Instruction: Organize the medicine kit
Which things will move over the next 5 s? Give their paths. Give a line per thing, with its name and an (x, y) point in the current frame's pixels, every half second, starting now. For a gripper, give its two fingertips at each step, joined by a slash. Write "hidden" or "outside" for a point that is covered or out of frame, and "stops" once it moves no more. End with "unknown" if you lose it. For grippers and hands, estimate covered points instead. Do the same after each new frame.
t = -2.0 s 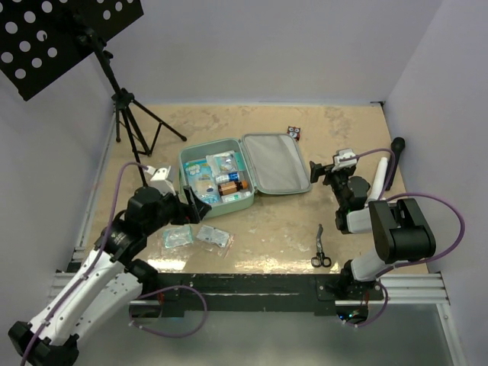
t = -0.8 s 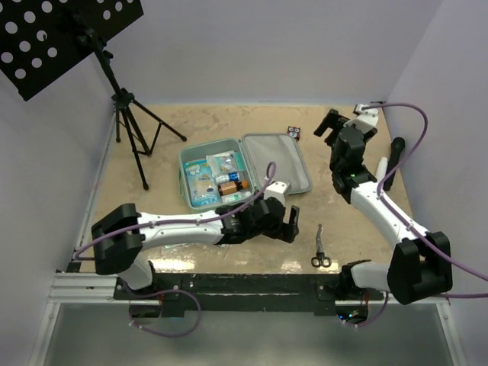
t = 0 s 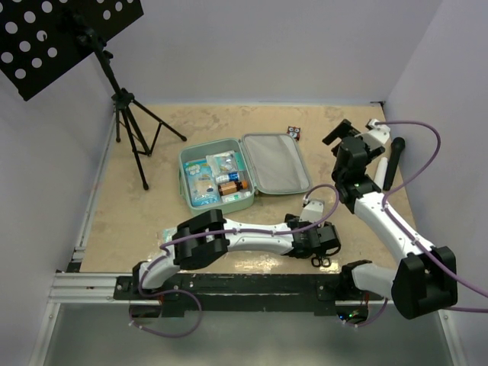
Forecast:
black-handled scissors: (320, 249) (320, 249) (320, 249) hidden hidden hidden hidden (293, 246) hidden hidden hidden
robot's left gripper: (292, 236)/(317, 242) (303, 235)/(329, 240) (301, 234)/(325, 240) (285, 233)/(306, 237) (276, 234)/(288, 238) (266, 232)/(287, 239) (259, 237)/(280, 244) (266, 231)/(287, 247) (280, 240)/(293, 259) (287, 241)/(296, 256) (289, 246)/(292, 250)
robot's right gripper: (337, 129)/(360, 145) (338, 131)/(360, 147) (339, 131)/(362, 148) (340, 132)/(363, 149) (336, 137)/(359, 153) (327, 140)/(351, 153) (317, 148)/(341, 158) (317, 149)/(341, 157) (314, 152)/(338, 160) stops

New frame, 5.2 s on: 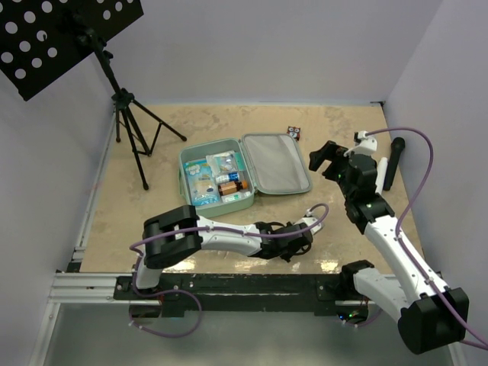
robot's left gripper: (289, 245)/(291, 248) (277, 235)/(277, 235) (267, 230)/(278, 240) (268, 238)/(275, 247) (272, 240)/(277, 246) (275, 240)/(277, 243) (270, 239)/(272, 242) (264, 230)/(267, 232) (245, 184)/(248, 185) (215, 168)/(218, 168) (207, 168)/(210, 167)

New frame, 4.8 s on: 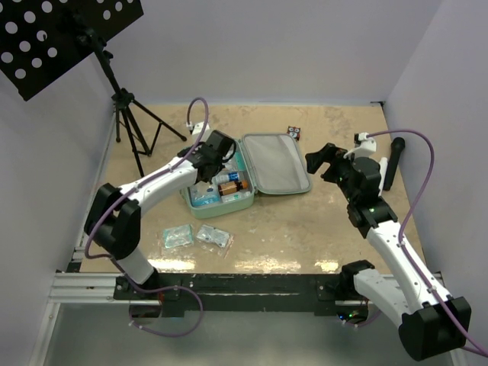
black-handled scissors: (210, 166) (210, 168) (209, 169) (209, 169) (209, 169) (209, 169) (210, 169) (211, 168) (218, 168) (223, 168) (222, 168)
mint green medicine case: (245, 172) (245, 172) (245, 172) (245, 172) (245, 172) (245, 172) (245, 172) (246, 172) (251, 173) (256, 174) (256, 174)
robot's left gripper: (208, 165)/(211, 164) (209, 168)/(211, 168) (211, 169)/(212, 169) (198, 154)/(212, 147) (178, 176)/(198, 167) (170, 179)/(190, 170) (175, 183)/(194, 178) (183, 174)/(191, 173) (193, 169)/(196, 169) stops
robot's right gripper: (307, 155)/(330, 160) (306, 156)/(329, 162) (304, 157)/(327, 162) (297, 160)/(319, 161) (273, 162)/(298, 160) (272, 149)/(294, 152) (279, 171)/(297, 173) (281, 184)/(297, 186) (286, 192)/(303, 195) (286, 203)/(298, 212) (285, 198)/(294, 210)

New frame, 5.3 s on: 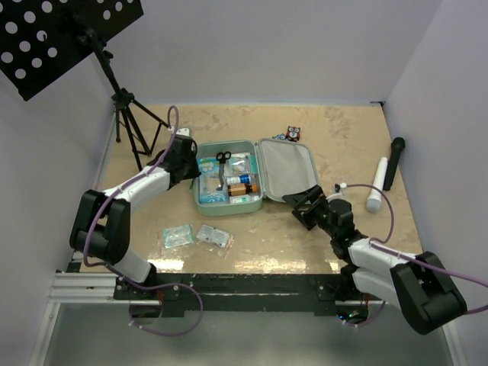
mint green medicine case: (256, 174) (258, 170) (259, 164) (257, 161) (253, 160) (252, 159) (250, 159) (251, 160) (251, 161) (248, 165) (243, 170)
robot's left gripper: (194, 171)/(197, 171) (195, 171)/(197, 171) (196, 170)/(199, 170) (197, 170)/(199, 170) (197, 170)/(199, 169) (197, 169)/(199, 169) (198, 171)/(201, 171) (199, 171)/(202, 171) (197, 172)/(202, 172) (191, 162)/(200, 161) (190, 179)/(198, 177)
robot's right gripper: (283, 196)/(292, 211) (284, 185)/(293, 199) (289, 166)/(298, 173) (289, 142)/(302, 148) (286, 132)/(297, 137) (287, 131)/(296, 134) (293, 136)/(296, 136) (280, 128)/(288, 128) (287, 129)/(289, 129) (298, 140)/(300, 140) (267, 142)/(269, 142)

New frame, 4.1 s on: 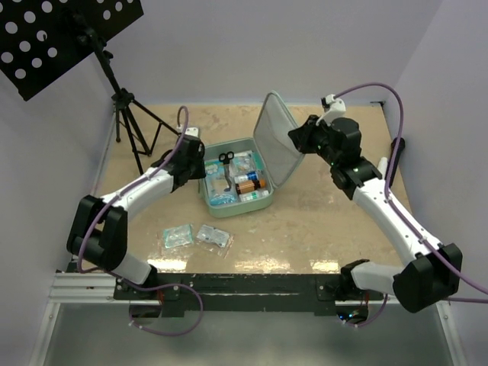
mint green medicine case: (252, 161) (247, 166) (242, 171) (239, 172) stops
robot's left gripper: (195, 170)/(203, 170) (192, 173)/(199, 172) (190, 177)/(200, 175) (215, 159)/(224, 156) (232, 152)/(242, 149) (232, 149)/(240, 145) (218, 154)/(232, 149) (182, 162)/(205, 151) (182, 228)/(204, 217) (204, 241)/(221, 235) (206, 247)/(219, 238)
robot's right gripper: (291, 132)/(293, 132) (294, 141)/(296, 141) (258, 145)/(260, 144) (250, 146)/(252, 146) (245, 146)/(247, 146) (244, 147)/(246, 147) (243, 149)/(245, 149) (245, 149)/(247, 149) (246, 151)/(248, 151) stops

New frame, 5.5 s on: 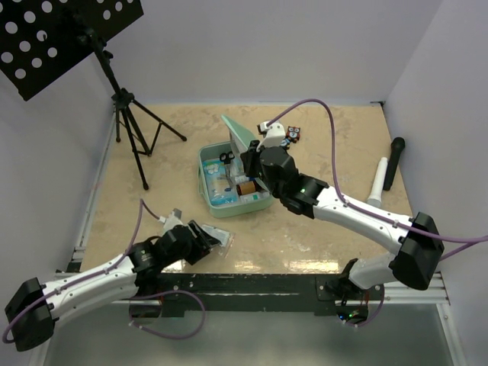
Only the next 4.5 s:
clear bag of white packets: (215, 236) (216, 235) (217, 233) (217, 229) (211, 220) (205, 212) (211, 189) (227, 148) (243, 146) (245, 150)
robot's left gripper: (208, 251)/(218, 241) (210, 247)/(216, 241) (210, 243)/(215, 234) (209, 238)/(213, 231) (207, 234)/(207, 234) (208, 218)/(208, 218) (208, 184)/(208, 184) (229, 144)/(229, 144) (245, 143)/(245, 143) (246, 148)/(246, 148)
robot's right gripper: (244, 154)/(246, 154) (244, 154)/(246, 154) (247, 154)/(249, 154) (247, 157)/(249, 157) (249, 159)/(250, 158) (249, 159)/(251, 158) (250, 159)/(252, 158) (255, 161)/(257, 161) (259, 160)/(261, 160) (262, 160)/(264, 160)

